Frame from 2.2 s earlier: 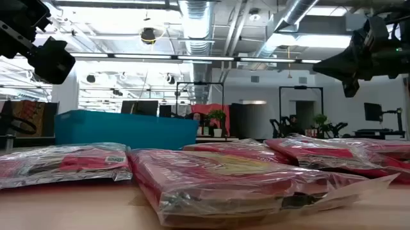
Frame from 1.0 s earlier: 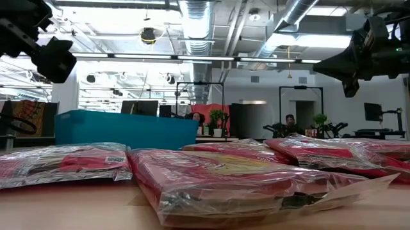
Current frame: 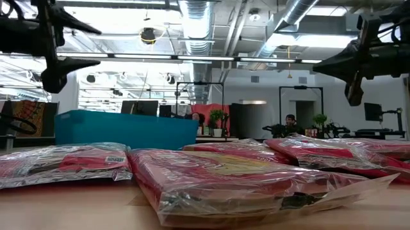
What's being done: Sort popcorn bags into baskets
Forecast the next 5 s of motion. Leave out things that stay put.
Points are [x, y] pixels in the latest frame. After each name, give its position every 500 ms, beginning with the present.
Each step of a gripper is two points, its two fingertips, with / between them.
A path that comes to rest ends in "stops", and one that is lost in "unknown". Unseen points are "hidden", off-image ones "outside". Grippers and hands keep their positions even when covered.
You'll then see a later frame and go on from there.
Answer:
red popcorn bag: [58, 165] [58, 165] [58, 165] [58, 165] [58, 165] [58, 165] [60, 165] [71, 166] [69, 163] [65, 161] [65, 162]
red popcorn bag: [238, 183] [238, 183] [238, 183] [238, 183] [238, 183] [238, 183] [239, 182] [260, 181] [275, 181] [278, 181] [278, 181]
robot's left gripper: [101, 56]/[98, 28] [104, 3]/outside outside [103, 33]/outside [120, 60]/[49, 49] [112, 99]/[36, 105] [110, 132]/[40, 142] [71, 154]/[33, 158] [79, 148]/[79, 148] [117, 90]/[116, 89] [76, 90]/[109, 56]
robot's right gripper: [313, 68]/[312, 71] [317, 43]/[316, 46] [319, 45]/[318, 49] [324, 51]/[321, 62] [326, 49]/[320, 66] [326, 49]/[321, 66] [326, 50]/[321, 67] [325, 50]/[321, 66] [325, 50]/[321, 64] [325, 52]/[322, 65] [329, 65]/[326, 85]

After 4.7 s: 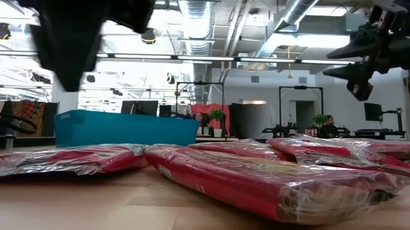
red popcorn bag: [65, 161] [65, 162] [64, 164] [72, 169] [73, 146] [84, 102] [84, 111] [64, 172] [64, 172] [59, 171] [59, 156]
red popcorn bag: [278, 181] [279, 181] [279, 181] [288, 179] [294, 180] [296, 183] [298, 186] stops
robot's left gripper: [78, 74]/[81, 60] [85, 106]/[132, 78] [48, 173]/[115, 155] [73, 182]/[77, 181] [95, 129]/[95, 129] [118, 60]/[118, 60] [132, 17]/[133, 17] [133, 20]/[139, 15] [93, 90]/[130, 65] [56, 156]/[74, 150] [39, 172]/[41, 170]
robot's right gripper: [327, 58]/[323, 74] [328, 67]/[325, 86] [328, 68]/[325, 87] [328, 68]/[325, 87] [328, 68]/[325, 87] [328, 68]/[325, 87] [328, 69]/[325, 87] [330, 78]/[328, 95] [332, 82]/[330, 98] stops

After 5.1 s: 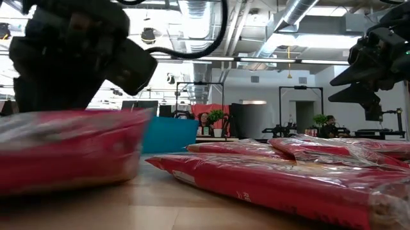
red popcorn bag: [59, 152] [104, 161] [103, 99] [162, 69] [166, 84] [160, 100] [156, 115] hidden hidden hidden hidden
red popcorn bag: [298, 187] [306, 171] [309, 190] stops
robot's left gripper: [53, 166]/[54, 166] [109, 104]/[109, 104] [119, 41]/[119, 41] [161, 43]/[161, 43] [155, 72]/[155, 72] [149, 98]/[149, 98] [149, 105]/[150, 105] [160, 94]/[173, 85] [225, 52]/[232, 40] [262, 91]/[263, 83] [272, 128]/[266, 127]

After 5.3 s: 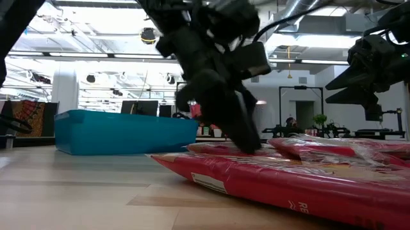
red popcorn bag: [309, 190] [303, 189] [298, 188] stops
red popcorn bag: [237, 151] [228, 150] [222, 149] [222, 150] [223, 151] [225, 150] [229, 148] [224, 149] [220, 150] stops
robot's left gripper: [253, 158]/[245, 163] [233, 171]/[232, 171] [244, 124]/[244, 124] [243, 108]/[242, 107] [247, 120]/[227, 118] [225, 158]/[206, 164] [214, 166]/[213, 166] [238, 120]/[238, 120] [239, 88]/[239, 88] [216, 99]/[219, 97] [197, 126]/[214, 121]

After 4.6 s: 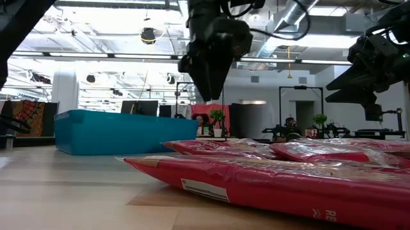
red popcorn bag: [219, 150] [219, 150] [222, 150] [228, 146] [223, 145] [211, 146] [199, 148] stops
robot's left gripper: [211, 101]/[219, 97] [191, 133]/[209, 130] [179, 160]/[192, 158] [207, 146]/[207, 146] [214, 95]/[214, 95] [200, 60]/[200, 60] [217, 89]/[227, 84] [197, 86]/[216, 77] [188, 73]/[222, 59] [173, 136]/[200, 119] [172, 141]/[199, 125]
robot's right gripper: [327, 90]/[327, 101] [327, 90]/[327, 101] [327, 90]/[327, 101] [327, 90]/[327, 101] [327, 90]/[327, 101] [327, 90]/[327, 101] [329, 91]/[328, 103] [327, 83]/[320, 99] [287, 85]/[284, 96] [260, 112]/[256, 114] [249, 143]/[244, 141]

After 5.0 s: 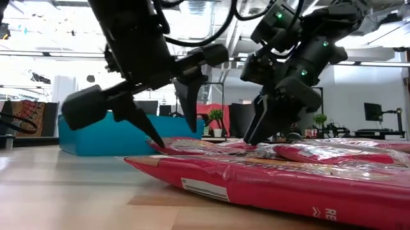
red popcorn bag: [199, 148] [204, 149] [217, 147] [229, 144] [239, 132] [231, 86] [193, 44] [158, 54] [135, 79] hidden hidden
red popcorn bag: [338, 156] [338, 156] [343, 155] [348, 153] [356, 152] [362, 156] [360, 162] stops
robot's left gripper: [172, 141]/[199, 125] [193, 159]/[216, 141] [203, 155]/[215, 146] [224, 147]/[224, 147] [259, 105]/[259, 105] [245, 55]/[245, 55] [171, 9]/[172, 9] [146, 35]/[146, 35] [123, 77]/[123, 77] [114, 83]/[114, 83] [110, 92]/[110, 92]
robot's right gripper: [249, 143]/[244, 141] [250, 143]/[240, 140] [248, 143]/[237, 140] [261, 127]/[248, 127] [275, 68]/[265, 74] [279, 68]/[270, 73] [278, 70]/[269, 75] stops

